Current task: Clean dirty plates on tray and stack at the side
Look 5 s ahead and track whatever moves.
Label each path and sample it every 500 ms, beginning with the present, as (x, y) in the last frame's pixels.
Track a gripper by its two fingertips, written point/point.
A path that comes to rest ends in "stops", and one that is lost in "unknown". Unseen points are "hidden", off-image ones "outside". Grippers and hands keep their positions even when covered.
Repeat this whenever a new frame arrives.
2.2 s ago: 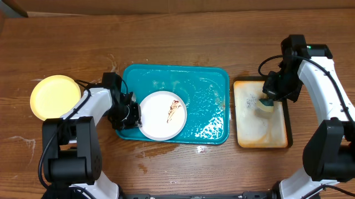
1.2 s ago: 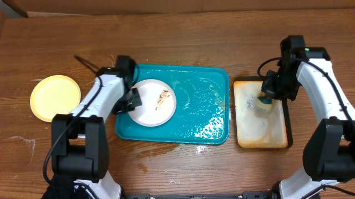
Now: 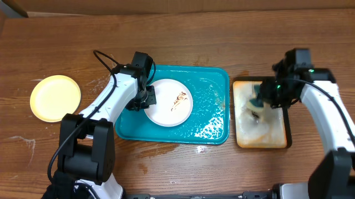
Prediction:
white plate: (169, 103) (172, 104) (177, 104) (180, 104) (193, 100) (199, 98) (200, 97) (199, 97) (199, 98) (196, 99) (192, 101)
green and yellow sponge: (256, 99) (214, 89) (182, 101) (179, 105) (197, 102) (203, 101) (205, 101) (206, 100) (208, 100) (205, 99) (195, 97)
robot's left gripper: (143, 106)/(143, 106) (147, 106)/(147, 106) (152, 105)/(152, 105) (156, 106)/(156, 106) (156, 107)/(156, 107) (154, 100)/(166, 99) (174, 95)/(183, 94) (181, 97)/(181, 97) (176, 100)/(176, 100) (171, 102)/(171, 102) (169, 105)/(169, 105)
robot's right gripper: (259, 97)/(259, 97) (213, 89)/(213, 89) (180, 103)/(180, 103) (181, 106)/(181, 106) (201, 102)/(201, 102) (208, 100)/(208, 100) (208, 100)/(208, 100) (210, 100)/(210, 100) (223, 103)/(223, 103) (210, 79)/(210, 79) (193, 89)/(193, 89)

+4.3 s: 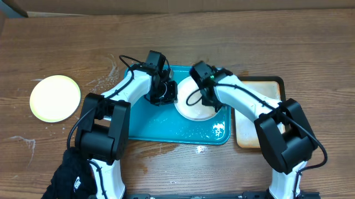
white plate: (198, 98) (193, 100) (189, 102) (188, 103) stops
green and yellow sponge: (209, 99) (199, 98) (189, 96) (194, 99) (202, 102) (180, 108) (179, 102) (185, 100) (192, 99) (200, 98) (212, 77)
robot's left gripper: (174, 102)/(174, 102) (170, 103)/(170, 103) (165, 108)/(165, 108) stops
robot's right gripper: (221, 98)/(221, 98) (197, 79)/(198, 79) (189, 95)/(189, 95) (203, 94)/(203, 94) (208, 102)/(208, 102) (180, 108)/(180, 108) (181, 100)/(181, 100) (174, 109)/(174, 109) (193, 105)/(193, 105) (208, 98)/(208, 98) (218, 72)/(218, 72)

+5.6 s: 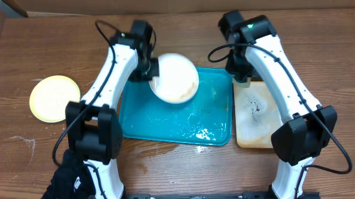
white plate: (174, 78) (165, 70) (156, 62) (149, 55) (152, 53) (153, 53) (153, 53) (154, 53) (157, 68) (130, 72) (99, 82)
green and yellow sponge: (242, 77) (245, 91) (249, 104) (251, 115) stops
robot's left gripper: (149, 78)/(149, 78) (141, 71)/(141, 71) (131, 62)/(131, 62) (138, 50)/(138, 50) (140, 48)/(140, 48) (140, 48)/(140, 48) (140, 48)/(140, 48) (141, 50)/(141, 50) (133, 67)/(133, 67) (102, 66)/(102, 66) (74, 105)/(74, 105)
robot's right gripper: (248, 74)/(248, 74) (253, 93)/(253, 93) (254, 114)/(254, 114) (253, 114)/(253, 114) stops

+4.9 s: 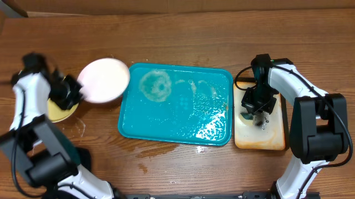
white plate: (103, 81) (83, 89) (63, 97) (60, 100) stops
robot's left gripper: (82, 99)/(83, 99) (39, 120)/(39, 120) (47, 122)/(47, 122) (47, 130)/(50, 117) (33, 111)/(41, 90) (38, 89)/(61, 66) (75, 90)/(105, 76) (83, 89)/(115, 79) (88, 93)/(121, 85) stops
robot's right gripper: (251, 115)/(251, 115) (251, 117)/(251, 117) (251, 119)/(251, 119) (251, 119)/(251, 119) (251, 119)/(251, 119) (251, 118)/(251, 118) (246, 99)/(266, 107) (254, 81)/(279, 90) (283, 65)/(321, 69) (283, 75)/(321, 79) (275, 80)/(312, 84)

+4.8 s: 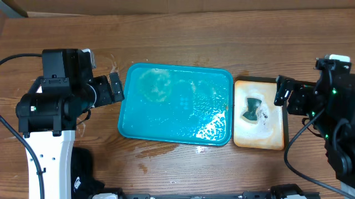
robot's right gripper: (278, 80)/(316, 84) (275, 78)/(312, 82) (276, 76)/(313, 80) (276, 75)/(314, 78) (268, 76)/(302, 79) (268, 63)/(303, 64) (289, 81)/(331, 79) (311, 121)/outside (291, 131)/(331, 126) (270, 113)/(303, 108) (256, 110)/(285, 107)

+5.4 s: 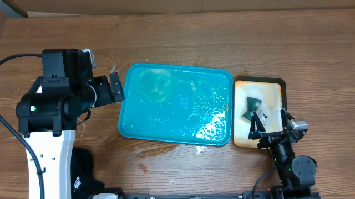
robot's left gripper: (88, 93)/(121, 85) (88, 93)/(121, 85) (88, 93)/(121, 85) (88, 94)/(120, 86) (74, 45)/(113, 55) (76, 57)/(119, 71) (99, 102)/(134, 112) (114, 114)/(143, 125) (113, 117)/(142, 125) stops

